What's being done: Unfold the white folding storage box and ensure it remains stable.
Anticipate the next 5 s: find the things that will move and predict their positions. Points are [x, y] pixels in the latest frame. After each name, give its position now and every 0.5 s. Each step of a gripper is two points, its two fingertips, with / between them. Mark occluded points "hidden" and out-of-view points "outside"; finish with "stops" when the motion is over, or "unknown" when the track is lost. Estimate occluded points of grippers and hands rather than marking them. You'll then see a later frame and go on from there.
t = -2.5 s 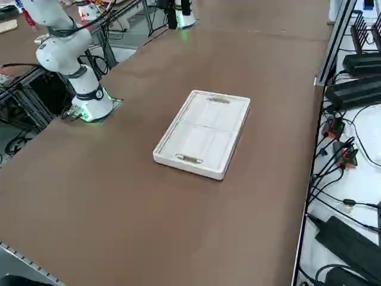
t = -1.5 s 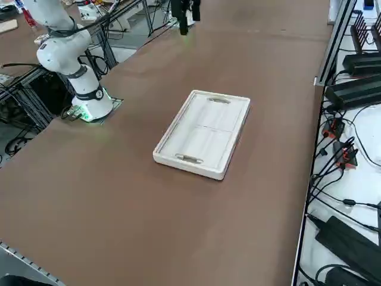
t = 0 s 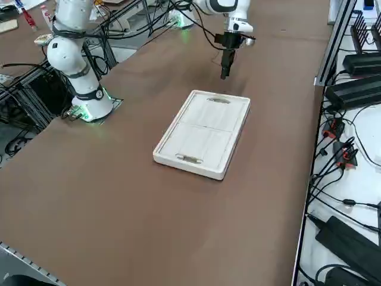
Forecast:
gripper: [223, 78]/[227, 76] [222, 88]/[227, 87] [222, 93]/[227, 92] [221, 95]/[225, 95] [221, 97]/[224, 97] [220, 98]/[223, 99] [220, 99]/[222, 99] [221, 99]/[222, 99] [221, 98]/[222, 99] [221, 98]/[222, 99] [221, 94]/[222, 95]

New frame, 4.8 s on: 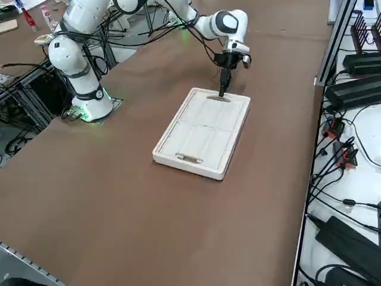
white folding storage box: [202, 133] [202, 131] [202, 130] [202, 128] [201, 127] [200, 125] [200, 123] [199, 121] [198, 119] stops
gripper: [221, 96]/[222, 97] [221, 93]/[222, 94] [220, 89]/[221, 91] [220, 86]/[221, 88] [221, 83]/[222, 85] [219, 78]/[220, 81] [218, 74]/[219, 77] [219, 71]/[219, 75] [217, 67]/[218, 72] [216, 62]/[217, 68] [217, 59]/[218, 64]

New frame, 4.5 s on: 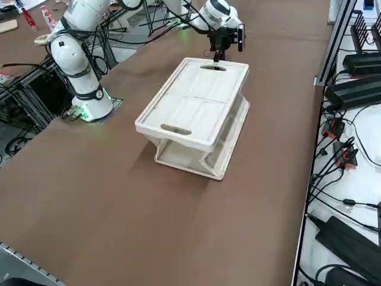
gripper: [216, 62]/[217, 68] [217, 59]/[218, 64] [219, 58]/[220, 64] [219, 58]/[220, 64] [218, 57]/[218, 63] [217, 54]/[217, 63] [217, 52]/[217, 62] [219, 42]/[220, 54] [220, 33]/[220, 45] [215, 24]/[215, 36] [215, 19]/[216, 27]

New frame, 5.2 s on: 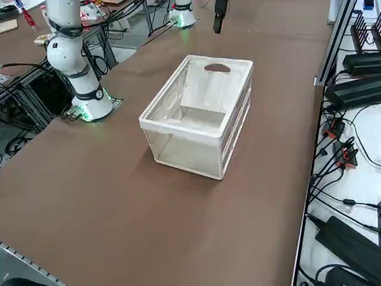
gripper: [215, 30]/[217, 33] [215, 63]/[216, 60] [219, 77]/[219, 76] [223, 78]/[223, 77] [222, 84]/[222, 84] [223, 88]/[223, 87] [226, 86]/[226, 86] [227, 85]/[227, 85] [228, 85]/[228, 84] [216, 92]/[217, 92] [200, 112]/[200, 111]

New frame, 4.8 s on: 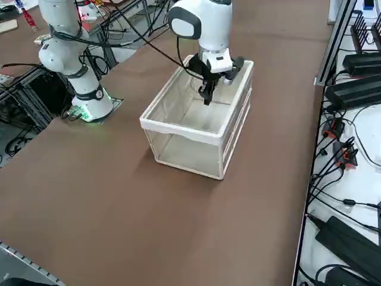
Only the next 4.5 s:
gripper: [208, 102]/[208, 102] [192, 122]/[192, 122] [180, 139]/[180, 139] [174, 145]/[174, 145] [174, 147]/[174, 147] [175, 145]/[175, 145] [182, 122]/[182, 122] [187, 90]/[189, 88] [191, 67]/[201, 58] [183, 46]/[195, 33]

